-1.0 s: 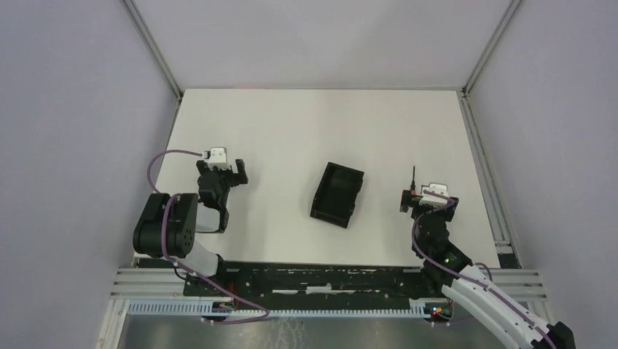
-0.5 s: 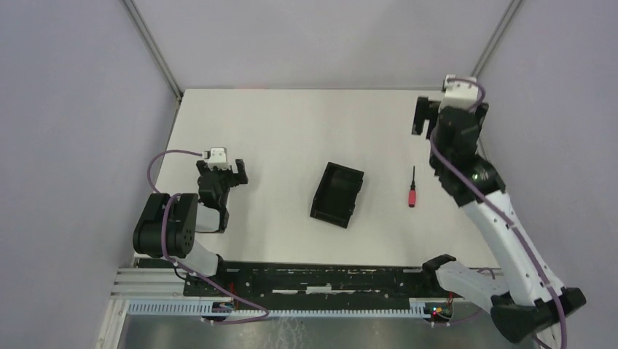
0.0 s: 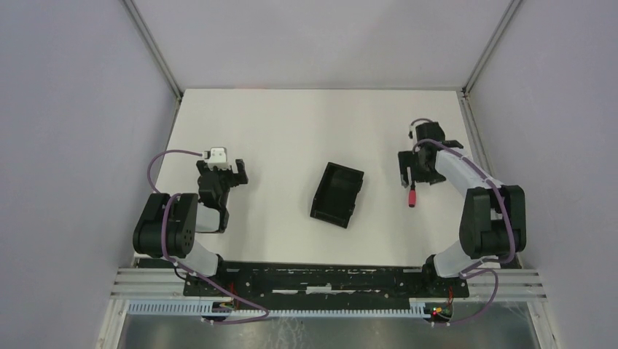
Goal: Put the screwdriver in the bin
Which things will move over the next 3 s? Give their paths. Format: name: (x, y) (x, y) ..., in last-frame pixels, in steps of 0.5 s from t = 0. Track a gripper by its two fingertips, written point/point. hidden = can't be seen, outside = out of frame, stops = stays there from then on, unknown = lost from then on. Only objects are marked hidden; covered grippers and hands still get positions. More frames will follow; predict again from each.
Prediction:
red-handled screwdriver: (412, 187) (417, 180) (393, 171) (336, 177) (334, 192) (336, 198) (336, 198)
right gripper: (405, 184)/(435, 182) (415, 187)/(423, 186) (392, 180)/(400, 179) (337, 192)/(345, 189) (333, 200)/(345, 197) (330, 189)/(361, 185) (364, 165)/(403, 163)

